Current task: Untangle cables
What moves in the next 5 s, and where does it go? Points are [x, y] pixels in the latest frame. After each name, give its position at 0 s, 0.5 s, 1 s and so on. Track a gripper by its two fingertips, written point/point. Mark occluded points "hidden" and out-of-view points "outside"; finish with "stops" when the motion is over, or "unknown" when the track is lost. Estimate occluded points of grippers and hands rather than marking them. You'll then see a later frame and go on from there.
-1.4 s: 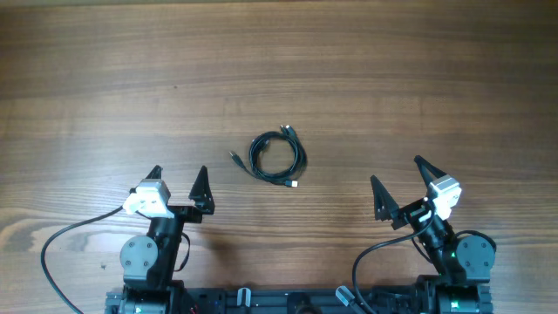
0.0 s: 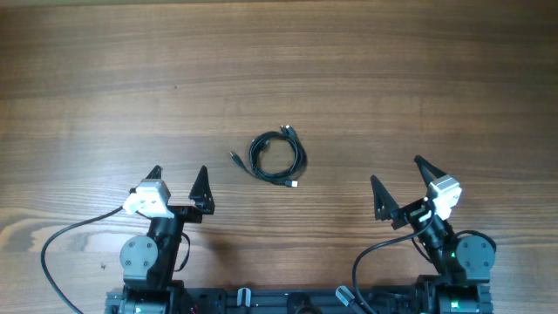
robot's left gripper: [159, 167]/[202, 167] [159, 167]/[201, 166] [167, 173]/[205, 167] [182, 132]/[220, 126] [217, 149]/[243, 145] [234, 168]/[254, 167] [237, 162]/[254, 154] [264, 176]/[280, 166] [254, 181]/[270, 170] [249, 174]/[263, 164] [248, 174]/[263, 164]
robot's right gripper: [374, 177]/[415, 158] [381, 171]/[424, 157] [375, 173]/[411, 161] [369, 151]/[402, 149] [351, 164]/[382, 155] [338, 170]/[378, 154] [349, 152]/[394, 152] [350, 153]/[395, 154] stops

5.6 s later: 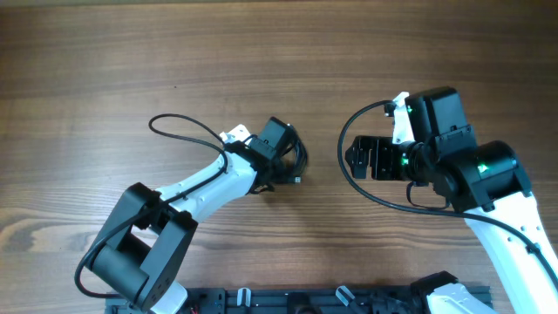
thick black cable: [280, 156] [285, 142] [288, 137] [288, 131] [278, 123] [256, 117] [228, 109] [254, 167] stops
thin black cable: [278, 157] [286, 145] [290, 143] [291, 141] [280, 136] [261, 127] [236, 116] [257, 169] stops
robot's left gripper: [258, 168]/[258, 168] [267, 140]/[267, 140] [266, 124]/[266, 124] [273, 119]/[273, 119] [255, 117]/[255, 117] [224, 105]/[224, 105] [195, 93]/[202, 89] [194, 105]/[206, 90] [193, 152]/[211, 139] [182, 153]/[195, 140] [150, 158]/[160, 144]
robot's right gripper: [347, 156]/[392, 157] [350, 153]/[389, 154] [321, 148]/[349, 134] [314, 135]/[337, 120] [310, 135]/[334, 127] [299, 160]/[322, 142] [273, 171]/[289, 141] [263, 154]/[280, 130] [288, 156]/[318, 141] [275, 156]/[303, 143] [259, 158]/[283, 145]

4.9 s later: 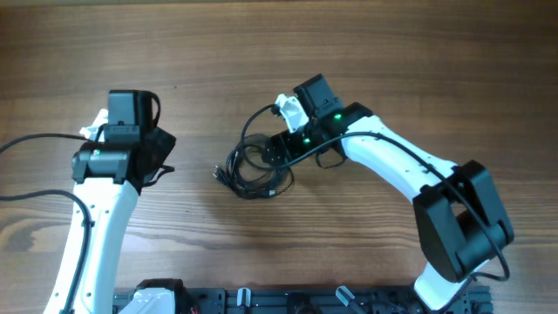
thick black cable: [254, 167] [258, 166] [262, 165] [269, 162] [273, 160] [269, 162] [266, 156] [267, 143] [268, 131] [264, 127] [260, 125]
thin black cable: [257, 169] [262, 168] [266, 166] [272, 162] [276, 160] [272, 162] [268, 157] [267, 147] [265, 136] [263, 135] [261, 137]
robot's left gripper: [149, 158]/[158, 144] [153, 158]/[163, 145] [153, 159]/[163, 145] [154, 159]/[164, 146] [155, 159]/[164, 145] [155, 159]/[164, 145] [155, 159]/[164, 145] [155, 159]/[165, 145] [181, 146]/[189, 136] [221, 129]/[233, 125] [224, 132]/[236, 129]
robot's right gripper: [263, 158]/[289, 145] [255, 168]/[275, 156] [261, 162]/[287, 151] [259, 152]/[291, 142] [276, 140]/[284, 136] [276, 154]/[288, 149] [282, 154]/[283, 154] [270, 122]/[270, 122] [276, 104]/[276, 104] [256, 102]/[256, 102] [262, 81]/[263, 81]

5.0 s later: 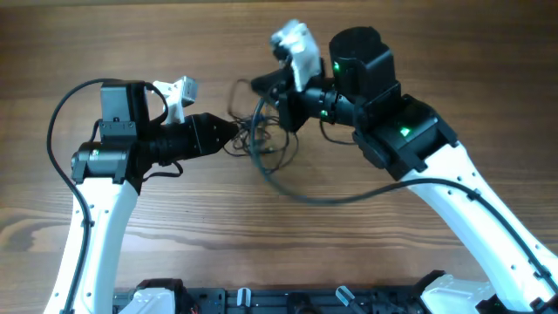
thick black cable: [260, 125] [266, 146] [270, 157] [270, 159] [270, 159] [270, 159] [270, 159] [271, 158] [264, 129] [272, 133] [295, 147]
thin black cable: [261, 137] [269, 153] [272, 161] [271, 162] [271, 162] [271, 162] [271, 162] [273, 161] [260, 145] [256, 168] [277, 188]
robot's left gripper: [224, 132]/[236, 129] [223, 133]/[237, 129] [223, 133]/[237, 130] [223, 133]/[237, 130] [224, 133]/[236, 130] [214, 130]/[227, 125] [214, 130]/[226, 126] [214, 132]/[227, 127] [213, 132]/[227, 128] [237, 133]/[249, 132] [248, 137]/[266, 139]
robot's right gripper: [262, 81]/[263, 81] [278, 102]/[289, 96] [301, 124]/[348, 115] [268, 147]/[305, 137] [257, 131]/[291, 134] [243, 144]/[274, 149] [251, 147]/[278, 150] [266, 150]/[266, 150] [250, 98]/[251, 98] [278, 73]/[279, 72] [308, 70]/[308, 70]

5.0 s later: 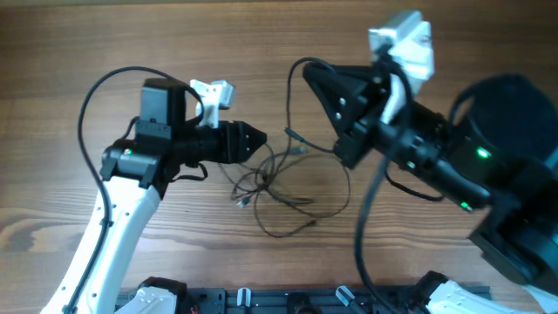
thick black cable: [295, 147] [302, 150] [309, 153] [292, 98] [244, 113] [235, 123] [173, 133] [186, 164] [192, 180] [198, 196] [187, 204]
thin black cable: [277, 188] [283, 194] [289, 188] [279, 133] [248, 126] [255, 168] [191, 100] stops
robot's left gripper: [248, 137]/[266, 139] [289, 168]/[304, 177] [306, 153]/[306, 153] [282, 84]/[282, 84] [256, 86]/[257, 87] [228, 63]/[229, 63] [235, 81]/[236, 81] [218, 98]/[220, 98] [173, 151]/[179, 148] [171, 178]/[199, 165] [129, 164]/[158, 151]
robot's right gripper: [308, 70]/[308, 70] [319, 73]/[320, 72] [338, 86]/[338, 86] [346, 114]/[346, 114] [316, 109]/[317, 108] [328, 103]/[359, 94] [283, 165]/[312, 124] [278, 162]/[306, 119] [276, 160]/[304, 117] [263, 165]/[288, 126] [237, 189]/[264, 156]

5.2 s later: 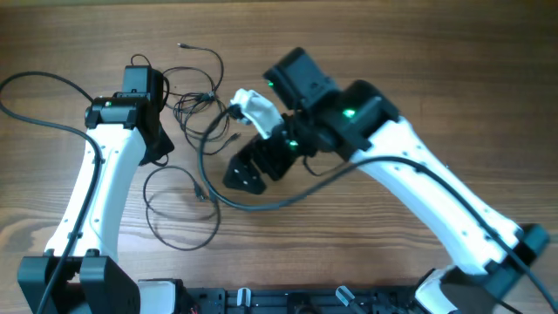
thick black cable: [181, 207] [181, 205] [180, 205] [180, 205] [180, 205] [180, 205] [180, 205] [184, 207] hidden hidden [525, 166]
robot's left gripper: [122, 164]/[150, 150] [124, 137]/[146, 116] [41, 136]/[56, 106] [36, 146]/[53, 114] [50, 159]/[68, 130] [50, 160]/[69, 131] [50, 160]/[70, 131] [51, 161]/[70, 132] [56, 164]/[75, 133] [60, 166]/[80, 137] [66, 170]/[87, 142]
robot's right gripper: [225, 183]/[254, 153] [223, 184]/[244, 150] [208, 203]/[224, 170] [192, 216]/[205, 182] [188, 196]/[203, 160] [191, 203]/[206, 170] [194, 200]/[203, 187] [202, 195]/[203, 195] [248, 93]/[248, 93] [506, 12]/[507, 12] outside

